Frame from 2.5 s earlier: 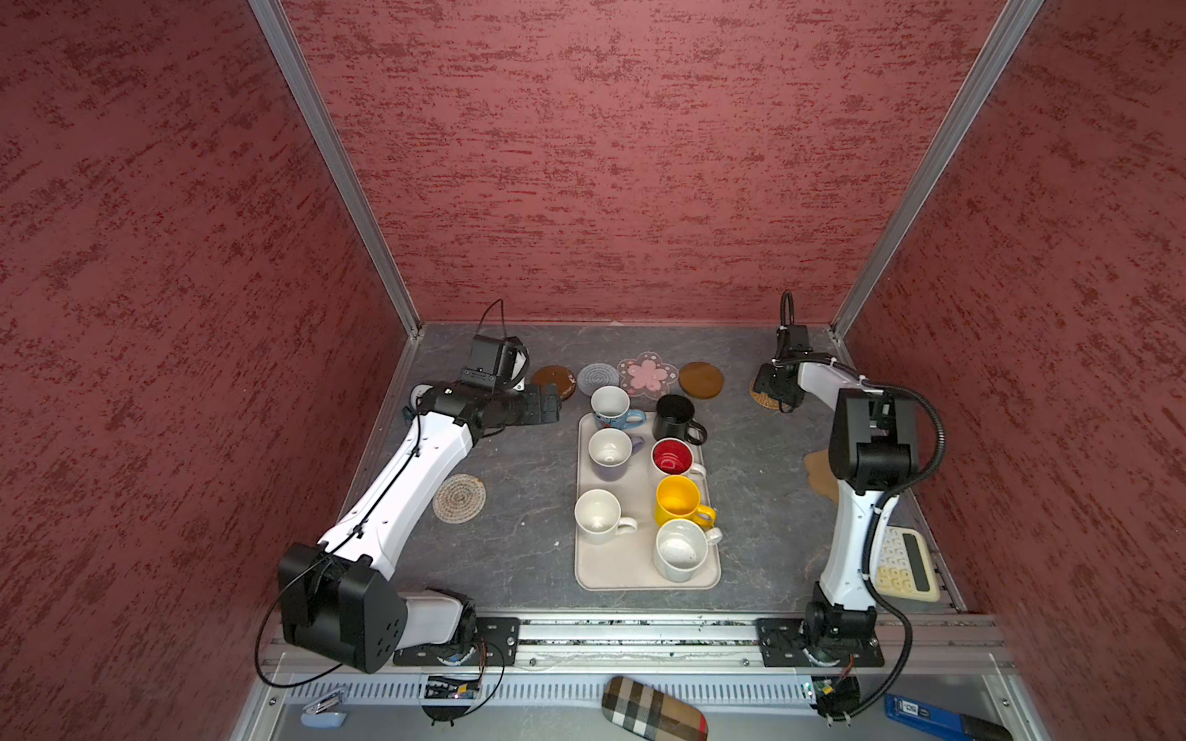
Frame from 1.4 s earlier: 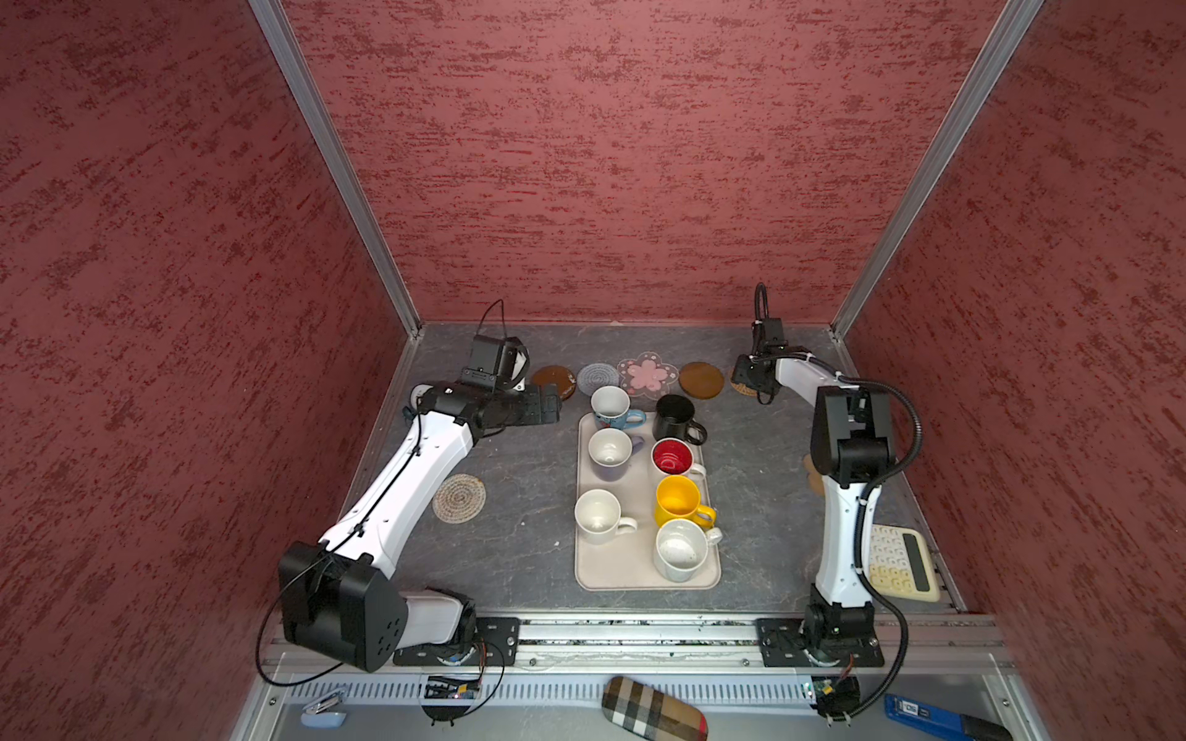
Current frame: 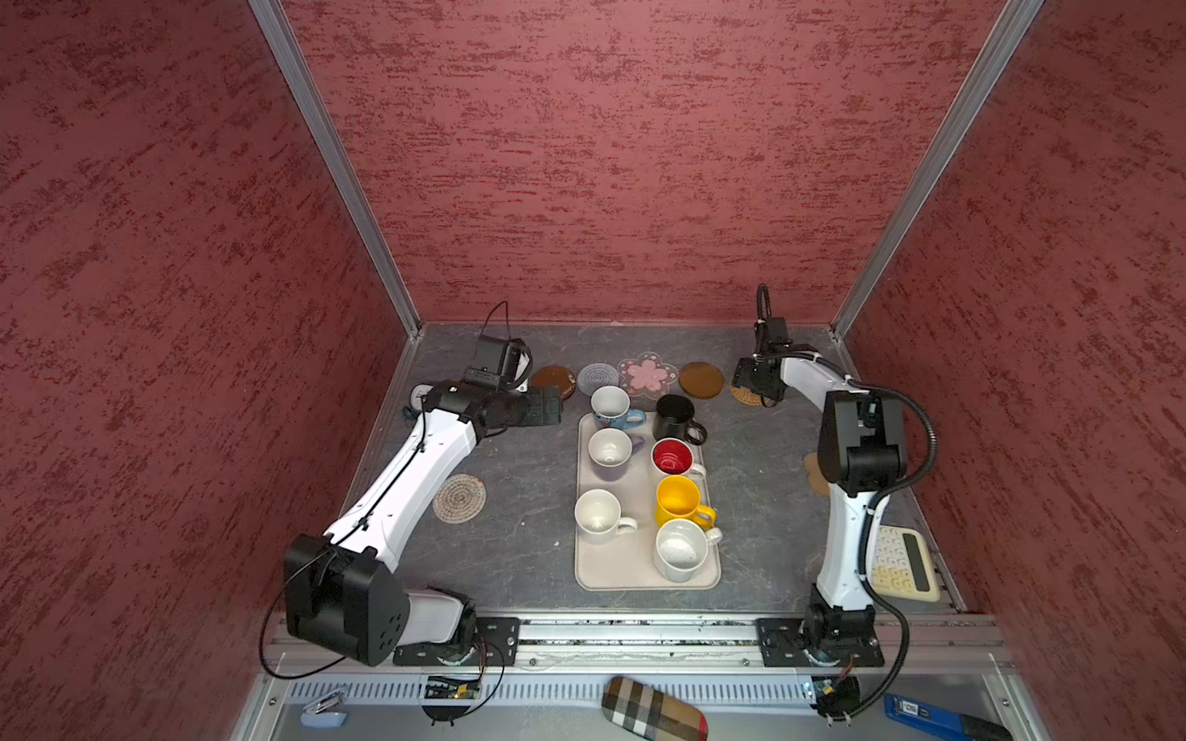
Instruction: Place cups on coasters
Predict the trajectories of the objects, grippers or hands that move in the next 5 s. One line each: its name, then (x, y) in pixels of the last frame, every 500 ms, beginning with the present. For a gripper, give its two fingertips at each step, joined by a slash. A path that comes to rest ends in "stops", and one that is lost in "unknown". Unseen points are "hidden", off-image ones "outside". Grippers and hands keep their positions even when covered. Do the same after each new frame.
paw-shaped cork coaster: (834, 476) (834, 476) (834, 476) (834, 476) (834, 476) (833, 462) (830, 439) (817, 410) (809, 397) (804, 394) (799, 391)
robot's left gripper: (516, 410)/(562, 407) (543, 412)/(589, 417) (568, 424)/(615, 437) (591, 440)/(637, 455) (578, 460)/(624, 473) (579, 461)/(625, 474) (570, 457)/(615, 466) (555, 447)/(601, 449) (546, 442)/(592, 441) (540, 442)/(585, 439) (532, 442)/(578, 438)
robot's right gripper: (741, 381)/(769, 390) (770, 383)/(802, 396) (801, 439)/(829, 458) (819, 459)/(845, 482) (822, 467)/(841, 483) (823, 458)/(840, 473) (820, 433)/(836, 447) (809, 402)/(824, 414) (791, 383)/(805, 394) stops

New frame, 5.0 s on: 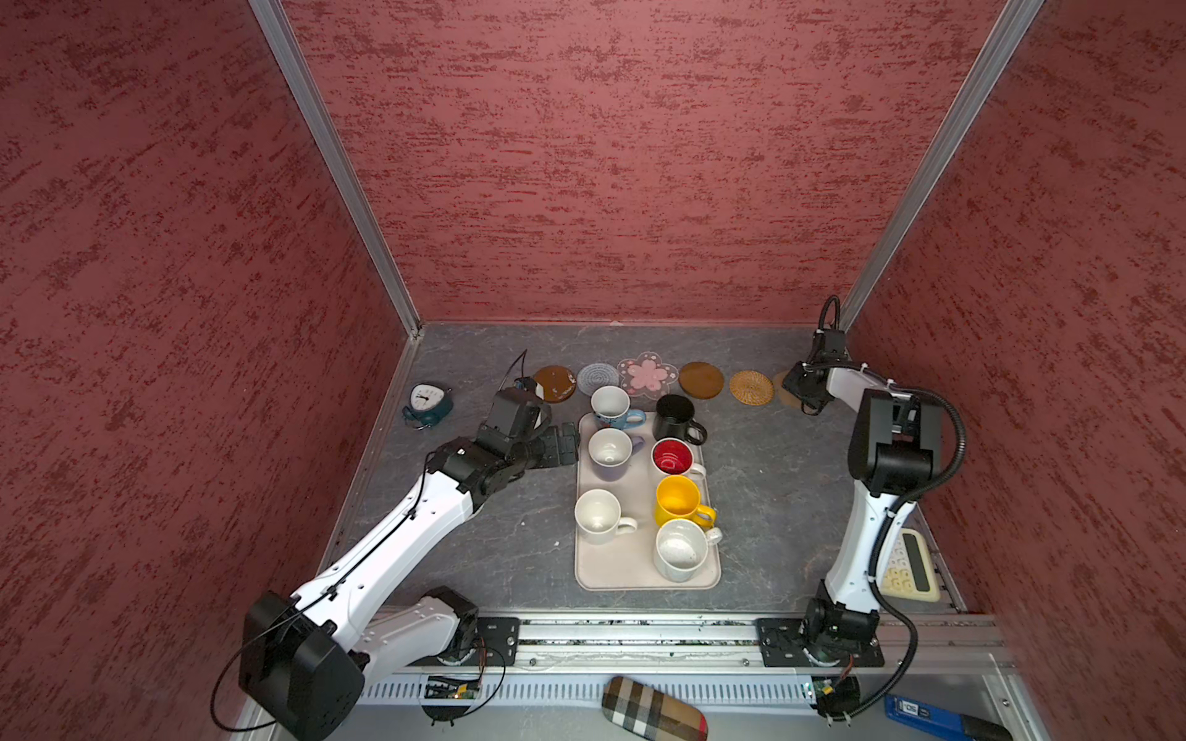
round whitish woven coaster: hidden hidden hidden (460, 498) (460, 498) (460, 498) (460, 498) (460, 498) (464, 485) (479, 450) (490, 419)
robot's left gripper: (532, 442)/(578, 438) (528, 451)/(573, 447) (504, 443)/(549, 432) (464, 472)/(507, 444) (449, 516)/(482, 481) (444, 517)/(473, 484) (446, 517)/(469, 492) (447, 508)/(468, 488) (454, 494)/(471, 478) (471, 457)/(488, 443) (482, 420)/(496, 408)
robot's right gripper: (791, 385)/(806, 397) (791, 387)/(808, 400) (791, 363)/(810, 379) (762, 384)/(781, 399) (744, 394)/(760, 408) (735, 385)/(751, 403) stops

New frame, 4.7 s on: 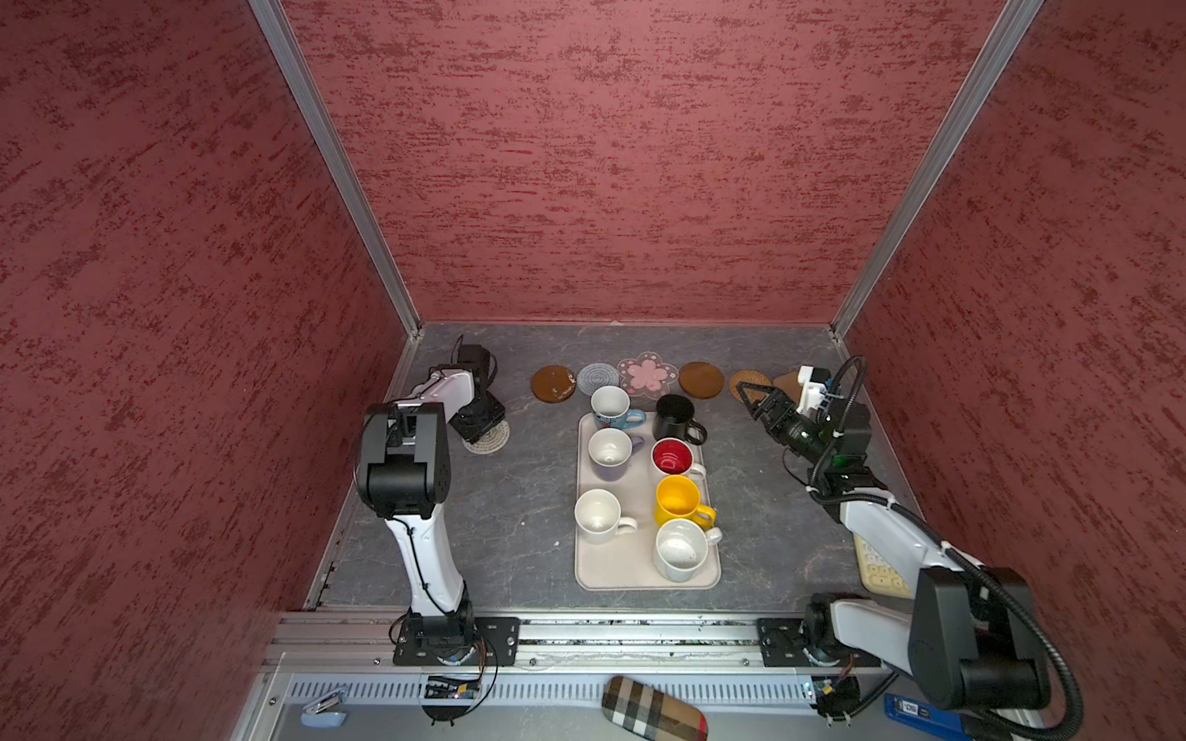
round whitish woven coaster: (486, 433) (492, 410) (499, 395) (504, 387) (504, 387) (504, 387) (504, 387) hidden (504, 387) stops
robot's left gripper: (477, 439)/(493, 426) (483, 410)/(498, 399) (490, 396)/(505, 386) (496, 389)/(511, 380) (496, 388)/(518, 375) (491, 385)/(522, 368) (488, 334)/(532, 317) (503, 407)/(553, 399) (513, 447)/(561, 443) (520, 460)/(566, 458) (526, 460)/(572, 458)
robot's right gripper: (738, 384)/(753, 402) (738, 388)/(757, 405) (738, 389)/(757, 407) (737, 391)/(756, 410) (736, 392)/(755, 411) (736, 386)/(756, 405) (736, 377)/(764, 393) (741, 399)/(766, 404) (708, 424)/(733, 421) (698, 421)/(721, 415) (694, 432)/(715, 423)

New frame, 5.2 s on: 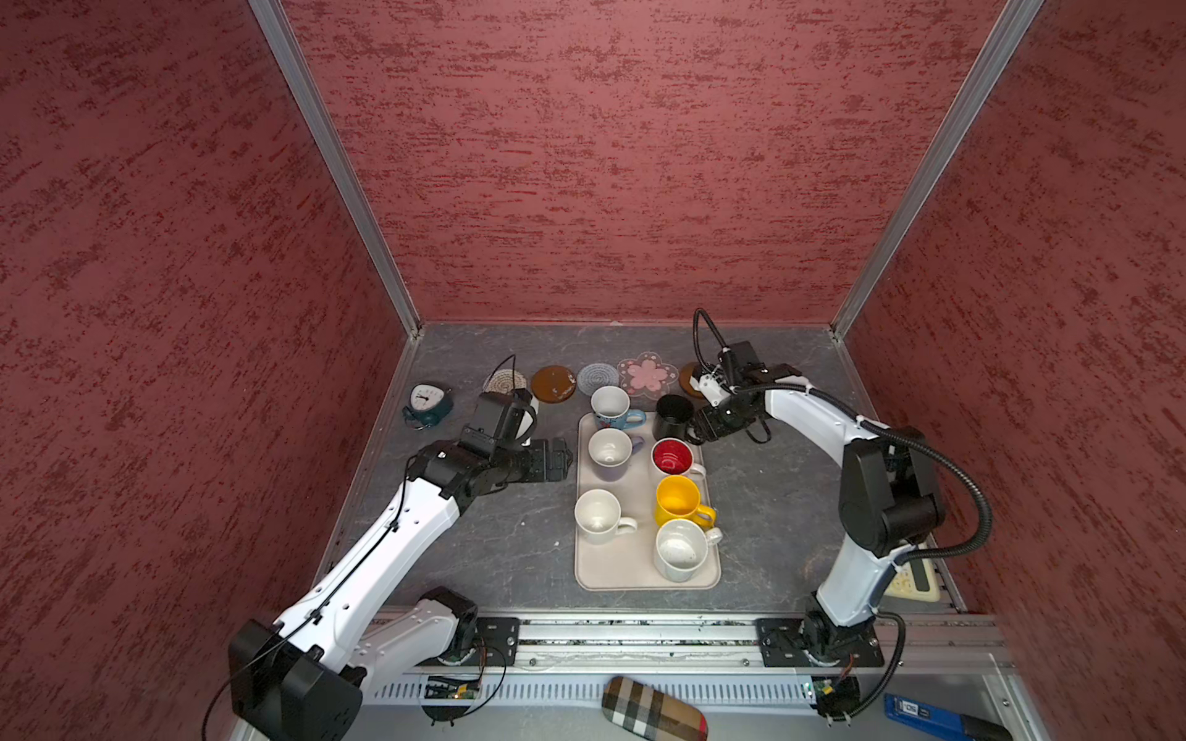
black mug: (676, 419) (676, 419) (676, 419) (674, 416) (674, 413) (682, 401) (705, 383) (756, 363) (799, 367) (810, 380) (806, 382)
robot's left gripper: (526, 460)/(571, 458) (525, 460)/(571, 458) (524, 461)/(570, 459) (521, 460)/(568, 458) (520, 460)/(566, 458) (518, 454)/(566, 451) (526, 429)/(574, 427) (558, 407)/(606, 407) (587, 406)/(633, 411) stops
robot's right gripper: (696, 434)/(715, 426) (691, 434)/(707, 425) (688, 439)/(701, 431) (689, 438)/(696, 433) (688, 439)/(693, 435) (690, 423)/(695, 420) (708, 406)/(715, 404) (760, 389)/(767, 389) (798, 388)/(805, 389) (807, 398)/(814, 400) (804, 399)/(811, 401)

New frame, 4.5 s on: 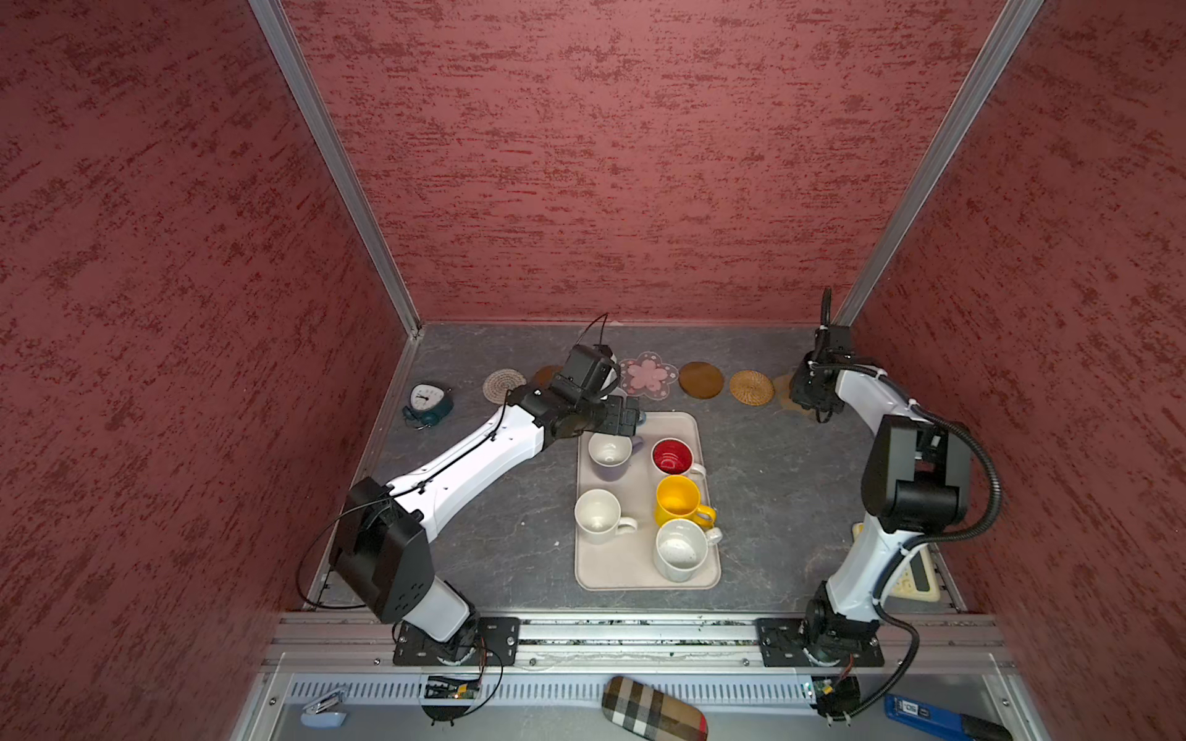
robot's left gripper: (593, 410)/(637, 416) (592, 409)/(636, 414) (595, 414)/(639, 418) (595, 414)/(639, 419) (592, 416)/(636, 420) (602, 402)/(643, 402) (603, 421)/(631, 419) (602, 455)/(639, 456) (581, 500)/(603, 500) (593, 535)/(594, 535) (600, 542)/(601, 542)
robot's right gripper: (807, 398)/(814, 400) (804, 399)/(811, 401) (804, 394)/(810, 397) (799, 395)/(812, 399) (790, 383)/(825, 394) (797, 370)/(833, 387) (757, 391)/(786, 405) (742, 391)/(770, 404) (738, 392)/(766, 404) stops

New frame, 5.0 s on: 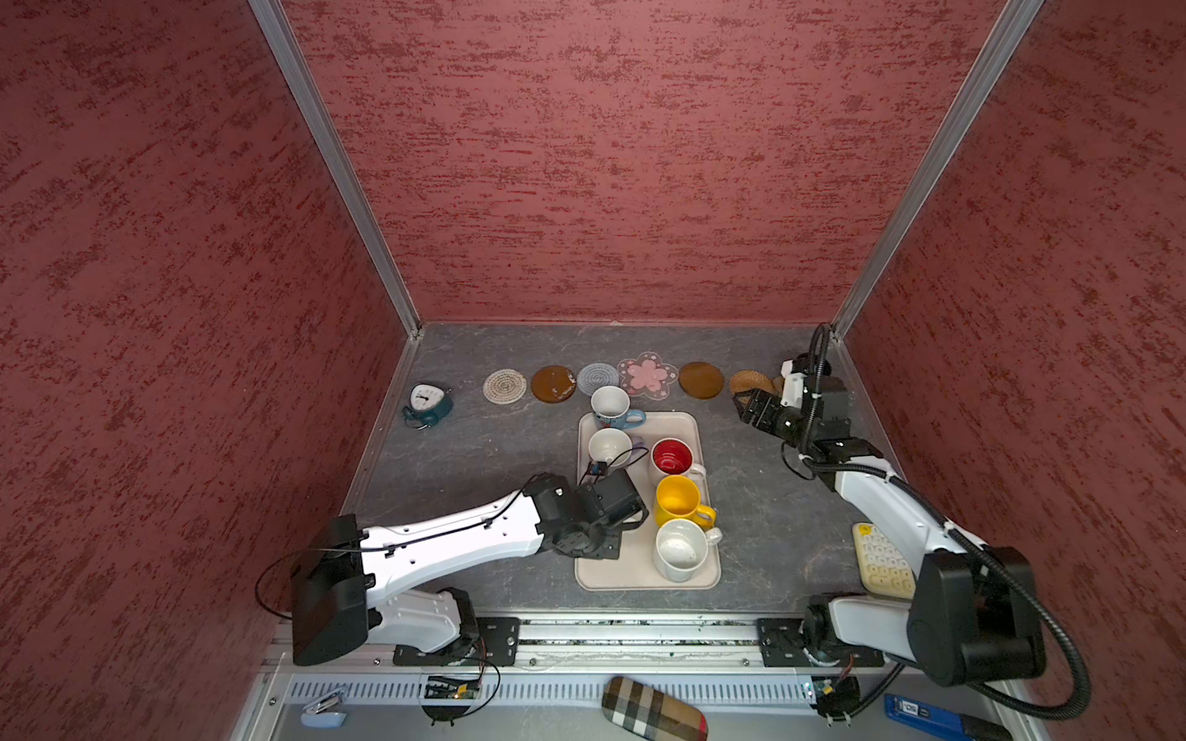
robot's left gripper: (600, 542)/(601, 542) (598, 538)/(598, 539) (598, 543)/(598, 543) (595, 550)/(597, 550) (577, 518)/(618, 521) (547, 484)/(588, 483) (540, 468)/(579, 465) (534, 468)/(572, 464) stops
robot's right gripper: (734, 396)/(762, 408) (732, 397)/(761, 409) (730, 399)/(758, 411) (724, 402)/(748, 411) (702, 429)/(721, 435) (694, 435)/(707, 437) (695, 433)/(703, 434) (697, 429)/(699, 430) stops

